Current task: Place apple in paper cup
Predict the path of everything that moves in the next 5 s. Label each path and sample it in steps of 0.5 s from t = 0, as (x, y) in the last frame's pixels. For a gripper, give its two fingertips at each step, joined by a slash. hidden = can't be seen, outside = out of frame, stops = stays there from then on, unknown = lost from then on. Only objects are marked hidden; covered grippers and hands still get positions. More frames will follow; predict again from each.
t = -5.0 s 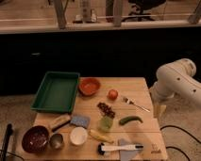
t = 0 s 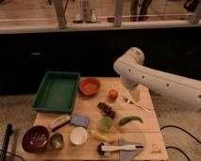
robot's right gripper: (136, 101)/(123, 84) (135, 99)/(121, 84) (134, 99)/(120, 84) (133, 98)/(118, 84) (133, 97)/(118, 85) (133, 96)/(117, 85) (133, 96)/(116, 85) (132, 95)/(115, 85) (131, 95)/(114, 86) (130, 95)/(113, 86) (129, 95)/(112, 86)

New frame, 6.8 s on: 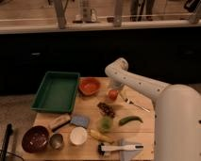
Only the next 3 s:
red apple: (113, 95) (113, 95) (112, 96) (111, 94) (111, 93) (111, 92) (110, 90)
robot's right gripper: (124, 100)/(109, 90) (122, 100)/(107, 91) (119, 100)/(108, 94) (114, 97)/(112, 96) (112, 93)/(111, 93) (111, 92)/(110, 91) (109, 91)/(108, 90)

